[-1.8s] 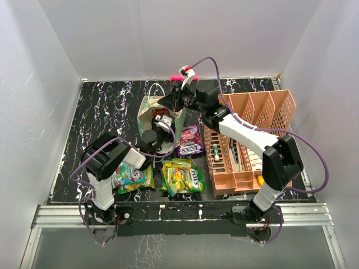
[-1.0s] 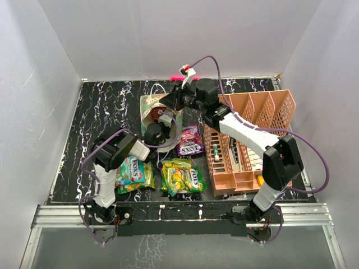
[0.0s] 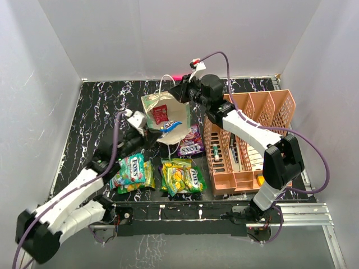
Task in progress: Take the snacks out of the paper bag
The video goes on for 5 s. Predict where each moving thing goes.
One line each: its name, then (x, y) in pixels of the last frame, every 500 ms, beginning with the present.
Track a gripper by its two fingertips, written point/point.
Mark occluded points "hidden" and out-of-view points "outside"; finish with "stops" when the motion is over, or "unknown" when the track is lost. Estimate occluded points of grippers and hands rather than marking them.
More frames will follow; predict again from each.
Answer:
green paper bag: (167, 117) (168, 116) (168, 116) (168, 116) (163, 120) (160, 122) (159, 121) (159, 120) (160, 122) (159, 121) (160, 118)
small blue snack packet: (169, 127) (140, 114) (131, 126) (133, 139) hidden (133, 141) (133, 141) (133, 141) (133, 141) hidden (133, 141)
robot's left gripper: (162, 131)/(162, 132) (123, 113)/(124, 113) (124, 126)/(125, 126) (128, 141)/(132, 141) (132, 130)/(137, 130) (166, 148)/(169, 149) (165, 139)/(166, 140) (162, 133)/(163, 133) (159, 129)/(164, 130) (156, 119)/(169, 121) (153, 114)/(168, 116)
robot's right gripper: (169, 90)/(170, 90) (171, 88)/(172, 88) (172, 90)/(172, 90) (172, 90)/(172, 90) (167, 93)/(167, 93) (156, 101)/(156, 101) (157, 100)/(157, 100) stops

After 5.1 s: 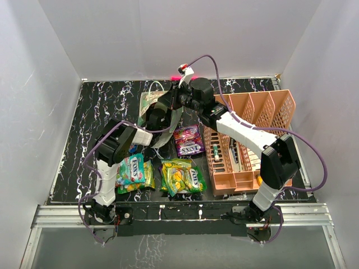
green paper bag: (160, 118) (158, 117) (153, 119) (157, 117) (166, 116) (171, 111) (170, 108) (176, 104) (176, 100) (181, 96) (178, 97)
small red snack packet: hidden hidden (164, 118) (168, 123) (148, 124) (126, 126) hidden hidden (119, 142) stops
robot's left gripper: (153, 114)/(165, 115) (158, 115)/(160, 115) (159, 125)/(160, 125) (165, 129)/(165, 129) (137, 119)/(138, 119) (122, 143)/(122, 143) (119, 147)/(126, 146) (114, 143)/(131, 141) stops
robot's right gripper: (158, 99)/(158, 99) (157, 99)/(158, 99) (159, 96)/(159, 96) (161, 95)/(162, 95) (170, 83)/(170, 83) (170, 83)/(170, 83) (160, 70)/(161, 70) (169, 73)/(169, 73) (169, 64)/(169, 64) (183, 58)/(184, 58) (171, 61)/(172, 61)

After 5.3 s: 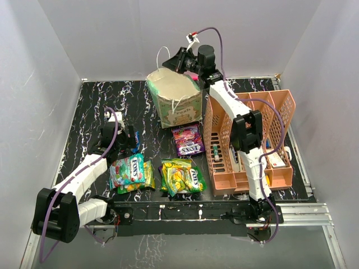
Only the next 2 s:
robot's left gripper: (115, 141)/(133, 140) (115, 141)/(134, 140) (118, 133)/(138, 132) (126, 99)/(145, 99) (81, 70)/(110, 75)
robot's right gripper: (164, 64)/(164, 64) (176, 59)/(178, 59) (178, 62)/(191, 64) (190, 66)/(207, 66) (242, 93)/(266, 86)

